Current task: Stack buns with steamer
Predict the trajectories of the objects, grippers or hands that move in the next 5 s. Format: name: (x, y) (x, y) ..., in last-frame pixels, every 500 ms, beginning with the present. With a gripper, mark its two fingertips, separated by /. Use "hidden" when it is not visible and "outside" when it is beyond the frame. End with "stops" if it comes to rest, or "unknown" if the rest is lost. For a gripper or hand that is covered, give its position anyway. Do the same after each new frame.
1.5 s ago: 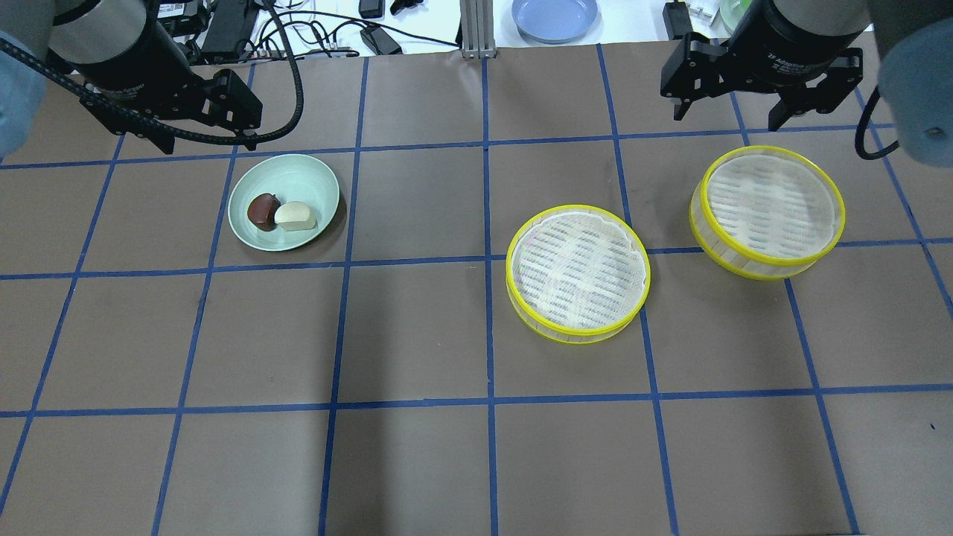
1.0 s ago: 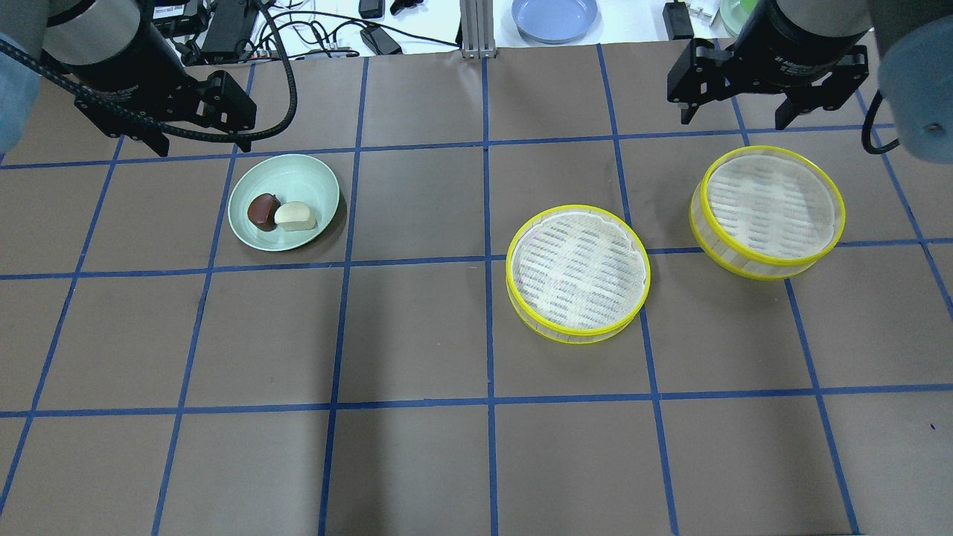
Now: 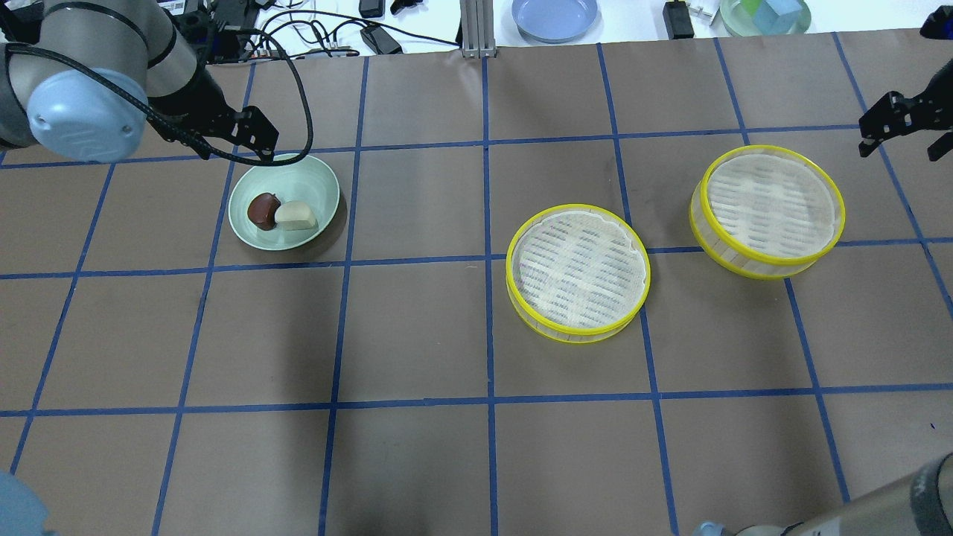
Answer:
white bun: (295, 216) (295, 216) (295, 216) (295, 216) (311, 201) (328, 185) (410, 182) (461, 192) (530, 238) (532, 262) (532, 265)
yellow-rimmed steamer basket: (767, 211) (767, 211) (767, 211) (767, 211) (772, 210) (779, 209) (803, 191) (804, 192) (795, 194) (765, 186) (745, 185)
robot's left gripper: (214, 156)/(271, 161) (250, 177)/(295, 192) (272, 199)/(307, 218) (288, 209)/(304, 221) (304, 199)/(308, 201) (352, 176)/(356, 176) (429, 184)/(433, 183) (502, 217)/(506, 215) (540, 249)/(543, 247) (527, 260)/(562, 244) (504, 243)/(557, 221)
robot's right gripper: (865, 147)/(930, 152) (843, 182)/(893, 184) (831, 203)/(868, 204) (826, 208)/(851, 209) (832, 210)/(841, 211) (858, 197)/(863, 197) (879, 186)/(884, 186) (876, 189)/(882, 189) (870, 190)/(875, 190) (840, 185)/(846, 186) (821, 186)/(827, 187)

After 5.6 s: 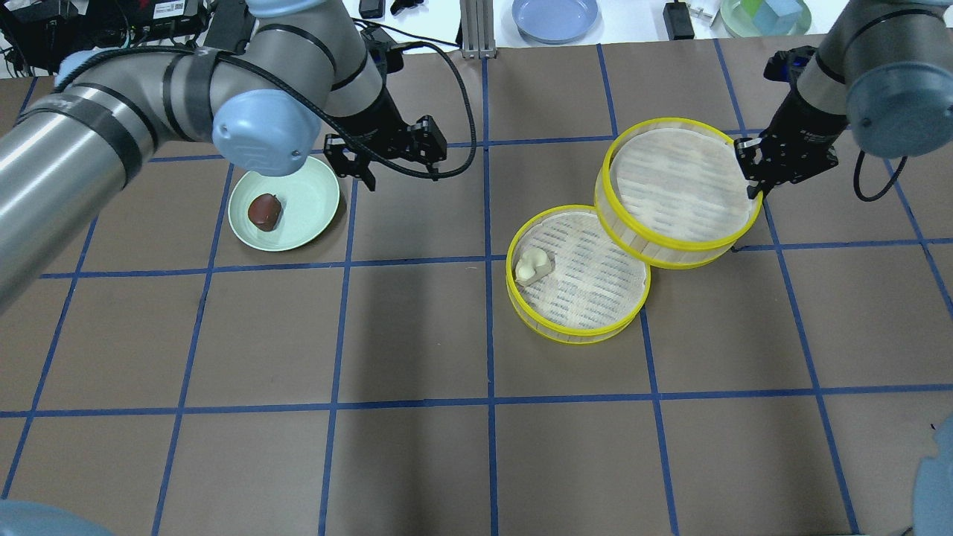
brown bun: (264, 211) (264, 211) (264, 211) (268, 211) (278, 209) (283, 202) (273, 184) (266, 175) (295, 174) hidden hidden
yellow-rimmed steamer basket: (679, 192) (634, 220) (584, 243) (584, 246) (584, 253) stops
robot's left gripper: (340, 178)/(397, 171) (237, 177)/(292, 179) (227, 181)/(276, 185) (247, 203)/(291, 211) (260, 215)/(296, 221) (275, 214)/(282, 216) (265, 191)/(271, 191) (263, 186)/(268, 187) (334, 185)/(340, 184) (455, 211)/(461, 209) (513, 244)/(519, 242)
robot's right gripper: (738, 198)/(743, 198) (694, 233)/(700, 233) (658, 248)/(663, 249) (660, 252)/(665, 253) (656, 258)/(662, 259) (655, 259)/(661, 260) (636, 247)/(688, 253) (667, 171)/(738, 176) (713, 106)/(793, 112) (729, 97)/(812, 101) (721, 100)/(803, 105)

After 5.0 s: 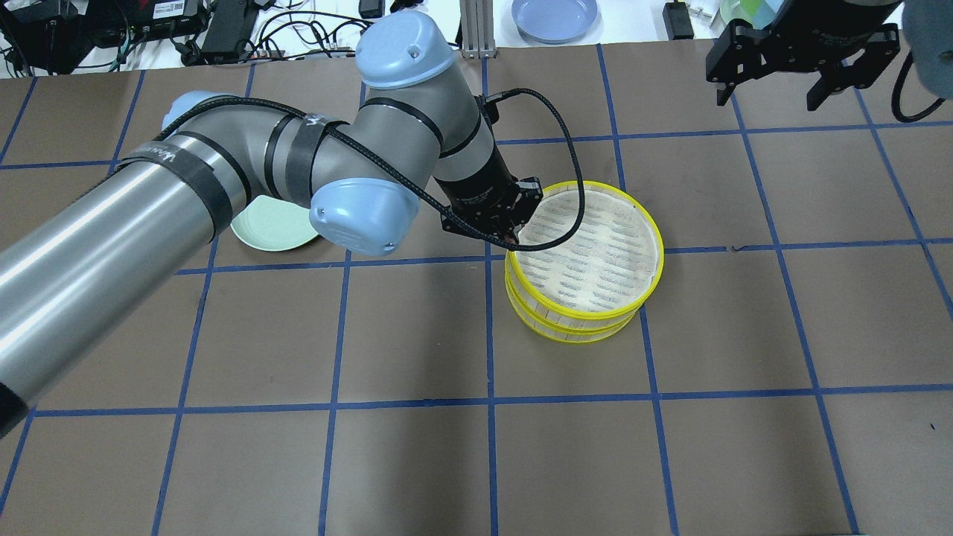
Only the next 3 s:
brown bun: hidden (532, 253) (561, 265) (569, 268) stops
robot's left gripper: (515, 246)/(521, 244) (526, 257)/(533, 255) (502, 263)/(551, 246) (443, 233)/(502, 218) (323, 186)/(385, 182) (215, 165)/(285, 166) (197, 163)/(270, 165)
robot's right gripper: (718, 99)/(800, 105) (702, 98)/(781, 105) (700, 98)/(779, 106) (697, 100)/(777, 107) (681, 103)/(760, 112) (663, 114)/(742, 126) (657, 123)/(735, 135)

